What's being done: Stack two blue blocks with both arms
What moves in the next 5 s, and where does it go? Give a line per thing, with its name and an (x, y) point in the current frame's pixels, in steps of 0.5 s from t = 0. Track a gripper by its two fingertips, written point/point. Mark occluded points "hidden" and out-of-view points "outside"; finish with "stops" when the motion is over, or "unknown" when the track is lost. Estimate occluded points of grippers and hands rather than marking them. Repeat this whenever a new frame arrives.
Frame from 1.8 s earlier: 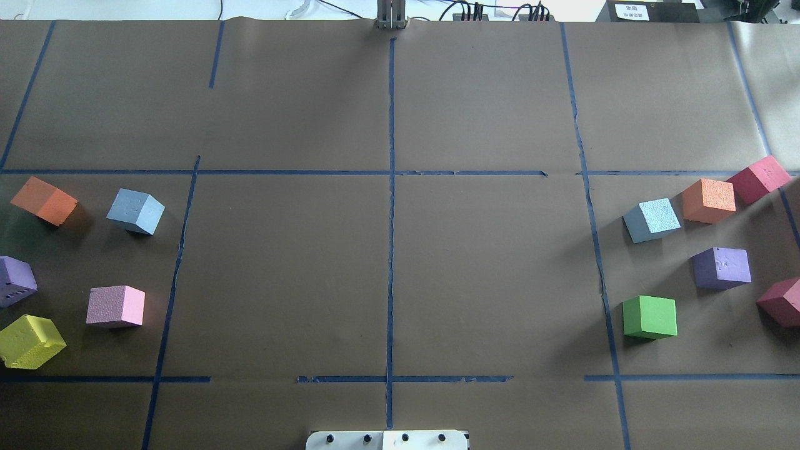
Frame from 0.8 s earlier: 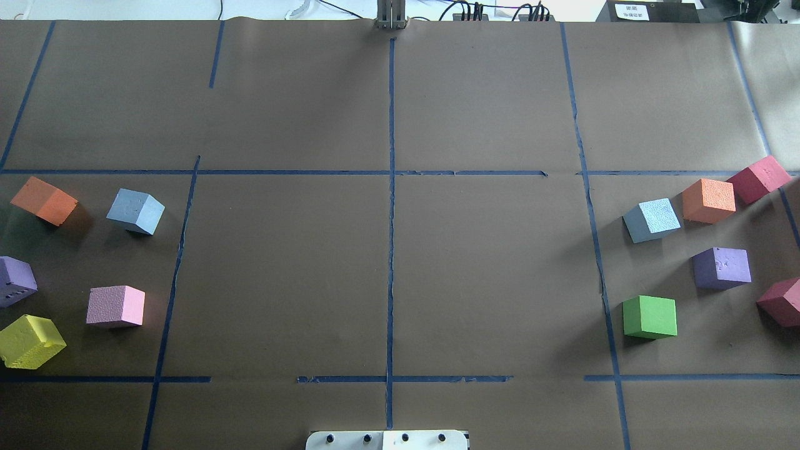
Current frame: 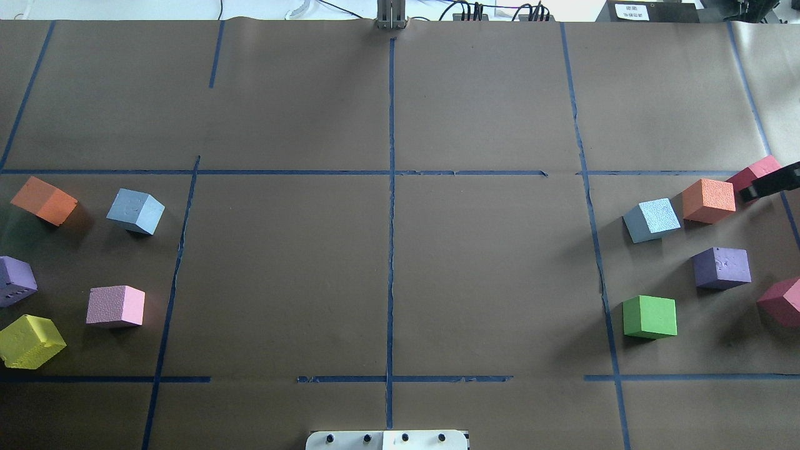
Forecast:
light blue block: (651, 220) (651, 220) (651, 220) (651, 220) (647, 218) (534, 201) (417, 207) (396, 218) (388, 230) stops
robot's right gripper: (723, 202)/(764, 191) (656, 206)/(697, 196) (642, 218)/(683, 207) (632, 230)/(672, 218) (631, 229)/(657, 221) (533, 204)/(559, 200) (392, 209)/(420, 210) (365, 235)/(393, 237) (371, 239)/(398, 240) (363, 210)/(409, 213) (496, 138)/(544, 136)

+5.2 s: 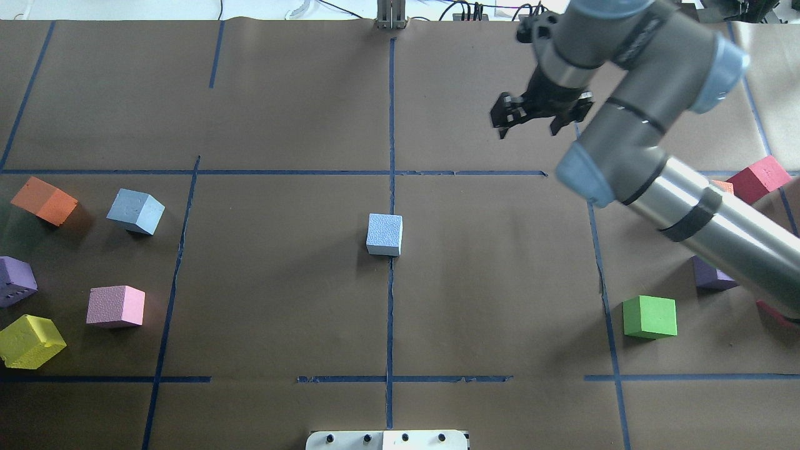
light blue block: (135, 211) (135, 211) (135, 211) (135, 211) (135, 211) (131, 211) (152, 204) (206, 184) (299, 175) (357, 198) (369, 210)
robot's left gripper: outside outside/(1, 163) (67, 192)/(115, 197) (101, 194)/(146, 199) (105, 194)/(149, 204) (110, 196)/(150, 205) (128, 198)/(154, 204) (195, 176)/(220, 175) (299, 164)/(326, 164) (357, 201)/(384, 204) (363, 209)/(390, 214)
robot's right gripper: (564, 123)/(610, 117) (794, 163)/outside outside outside stops

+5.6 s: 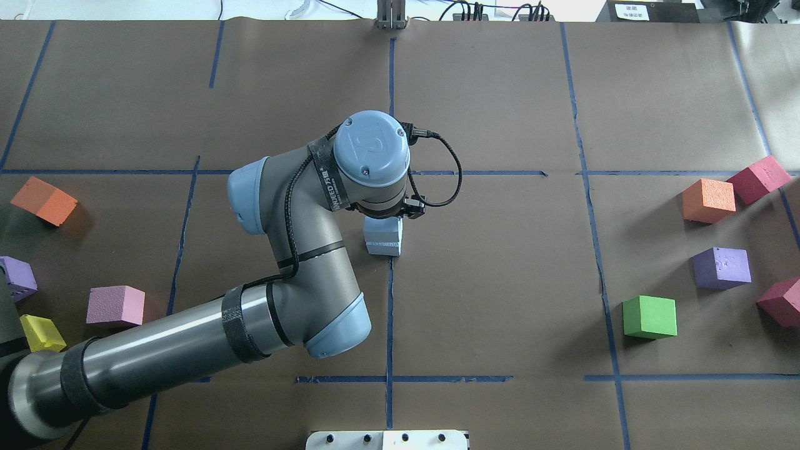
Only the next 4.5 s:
robot's left gripper: (365, 213)/(392, 217) (366, 219)/(395, 223) (332, 186)/(382, 192) (154, 126)/(206, 143) outside outside outside outside stops

